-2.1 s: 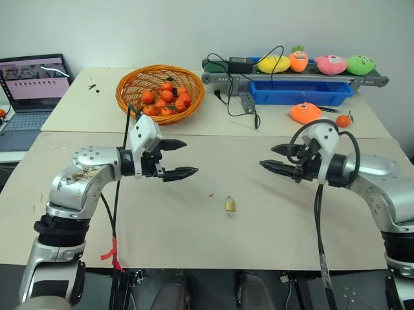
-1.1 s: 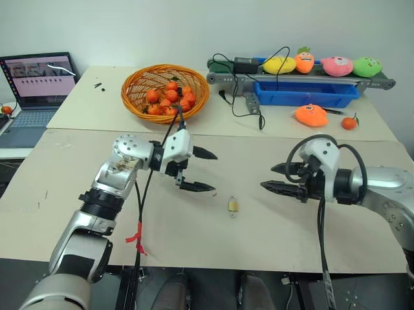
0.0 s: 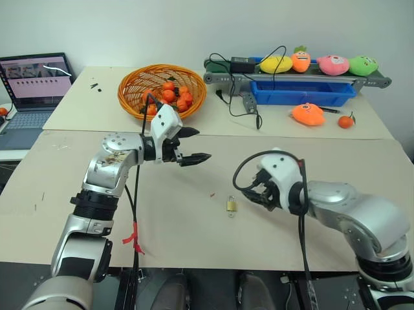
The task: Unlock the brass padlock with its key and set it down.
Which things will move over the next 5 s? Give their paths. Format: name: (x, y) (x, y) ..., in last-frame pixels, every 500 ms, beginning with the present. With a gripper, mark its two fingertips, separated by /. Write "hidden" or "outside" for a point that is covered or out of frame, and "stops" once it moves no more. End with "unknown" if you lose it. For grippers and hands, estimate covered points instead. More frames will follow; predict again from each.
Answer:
brass padlock: (230, 205) (230, 205) (230, 205) (230, 205) (229, 203) (226, 200) (199, 197) stops
small silver key: (230, 214) (230, 214) (230, 214) hidden hidden hidden hidden hidden (204, 205) stops
left gripper: (212, 156)/(200, 132) (215, 158)/(203, 136) (211, 158)/(199, 135) (209, 158)/(198, 134) (209, 157)/(198, 133) (210, 156)/(199, 132) (191, 161)/(177, 137) (188, 172)/(176, 146) (189, 189)/(187, 161) (193, 203)/(201, 176) (201, 207)/(214, 182)
right gripper: (241, 191)/(255, 179) (236, 211)/(251, 192) (223, 206)/(238, 190) (220, 208)/(231, 197) (220, 210)/(230, 198) (222, 207)/(230, 196) (198, 205)/(203, 191) (206, 201)/(212, 186) (231, 195)/(241, 177) (254, 197)/(266, 179) (264, 197)/(280, 181)

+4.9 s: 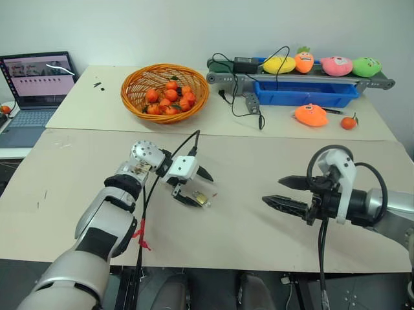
brass padlock: (197, 198) (197, 198) (199, 198) (212, 182) (223, 181) (226, 179) (228, 181) (229, 180) (226, 175) (228, 171) (229, 171)
small silver key: (204, 205) (204, 205) (206, 204) (219, 189) (232, 184) (236, 182) (238, 184) (239, 183) (235, 177) (238, 173) (239, 173)
left gripper: (201, 206)/(213, 181) (202, 213)/(215, 189) (201, 205)/(206, 197) (215, 189)/(219, 180) (228, 188)/(231, 178) (231, 187)/(234, 177) (234, 189)/(237, 179) (234, 188)/(237, 178) (231, 182)/(234, 174) (233, 178)/(235, 170) (234, 178)/(237, 170)
right gripper: (262, 198)/(278, 181) (270, 196)/(289, 181) (271, 191)/(291, 177) (262, 188)/(280, 170) (248, 184)/(263, 156) (249, 190)/(258, 164) (244, 182)/(249, 169) (243, 179)/(248, 164) (244, 175)/(249, 160) (241, 176)/(243, 166) (238, 176)/(240, 169)

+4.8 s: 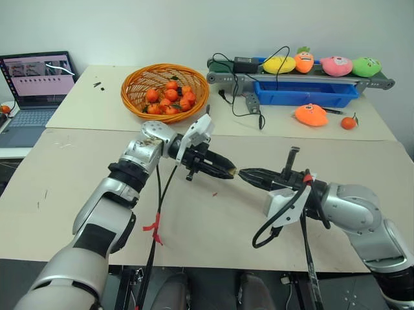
brass padlock: (228, 170) (230, 172) (230, 172) (230, 172) (230, 172) (230, 172) (231, 170) (234, 168) (235, 168) (235, 164) (238, 163)
small silver key: (238, 172) (239, 174) (240, 174) (240, 174) (239, 174) (240, 174) (241, 172) (244, 170) (245, 170) (245, 165) (248, 164)
left gripper: (234, 178)/(236, 169) (235, 180)/(237, 171) (234, 179)/(237, 171) (234, 179)/(237, 170) (234, 179)/(237, 170) (234, 180)/(238, 170) (236, 177)/(239, 168) (238, 175)/(241, 165) (240, 174)/(243, 166) (240, 170)/(243, 162) (243, 170)/(245, 161)
right gripper: (238, 174)/(240, 170) (237, 180)/(239, 167) (236, 178)/(239, 165) (237, 176)/(239, 168) (238, 175)/(239, 171) (238, 175)/(239, 172) (239, 172)/(240, 170) (237, 176)/(239, 162) (240, 174)/(242, 151) stops

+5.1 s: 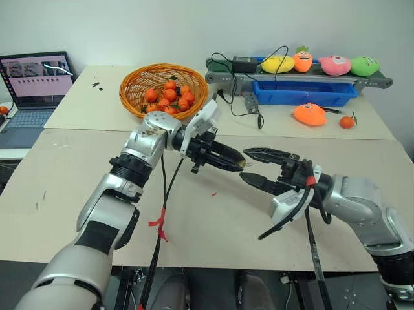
brass padlock: (239, 163) (237, 165) (235, 168) (234, 170) (233, 170) (232, 169) (229, 167) (232, 163) (239, 154) (241, 148) (238, 152)
small silver key: (248, 164) hidden hidden hidden hidden hidden hidden hidden hidden (254, 151) (251, 155)
left gripper: (243, 170)/(246, 161) (241, 172)/(244, 163) (239, 174)/(243, 165) (237, 176)/(241, 167) (237, 176)/(241, 167) (237, 176)/(241, 166) (237, 180)/(244, 161) (233, 175)/(240, 154) (223, 163)/(225, 148) (221, 155)/(221, 149) (225, 155)/(226, 151)
right gripper: (239, 174)/(243, 151) (238, 174)/(240, 157) (237, 175)/(238, 162) (235, 176)/(236, 167) (235, 176)/(235, 167) (235, 174)/(235, 166) (235, 173)/(235, 164) (237, 169)/(238, 161) (243, 160)/(246, 152) (245, 154)/(248, 145) (243, 158)/(246, 149)

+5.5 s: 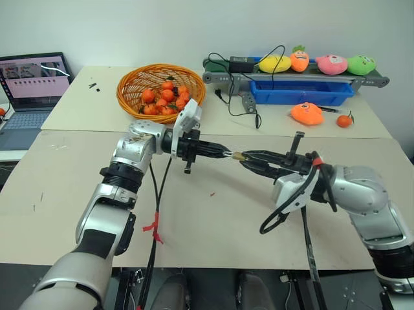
brass padlock: (235, 156) (238, 156) (241, 152) (243, 149) (243, 147) (245, 152) (234, 166) (227, 175) (227, 185) stops
small silver key: (248, 159) (250, 160) hidden (256, 149) (255, 148) hidden hidden (237, 175) (237, 184) stops
left gripper: (230, 156)/(230, 152) (231, 155)/(232, 152) (230, 154)/(231, 151) (232, 154)/(232, 150) (232, 153)/(233, 150) (221, 147)/(222, 144) (214, 145)/(215, 143) (210, 144)/(211, 142) (211, 144)/(211, 142) (212, 146)/(212, 143) (210, 152)/(210, 148)
right gripper: (240, 161)/(243, 153) (242, 161)/(245, 153) (244, 156)/(246, 147) (245, 152)/(248, 143) (245, 150)/(248, 142) (248, 154)/(250, 146) (237, 169)/(239, 161) (230, 178)/(231, 171) (230, 187)/(230, 179) (234, 191)/(233, 176) (250, 200)/(249, 175)

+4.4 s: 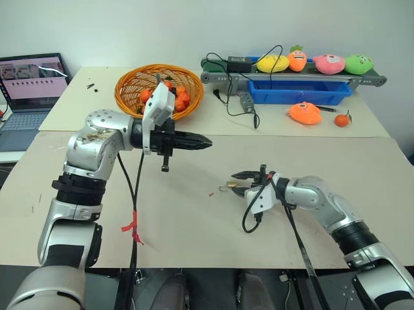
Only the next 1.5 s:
left gripper: (212, 145)/(212, 143) (212, 149)/(212, 147) (203, 164)/(202, 153) (205, 176)/(201, 152)
right gripper: (231, 189)/(231, 176) (245, 201)/(243, 176) (269, 198)/(277, 170) (267, 192)/(278, 168)

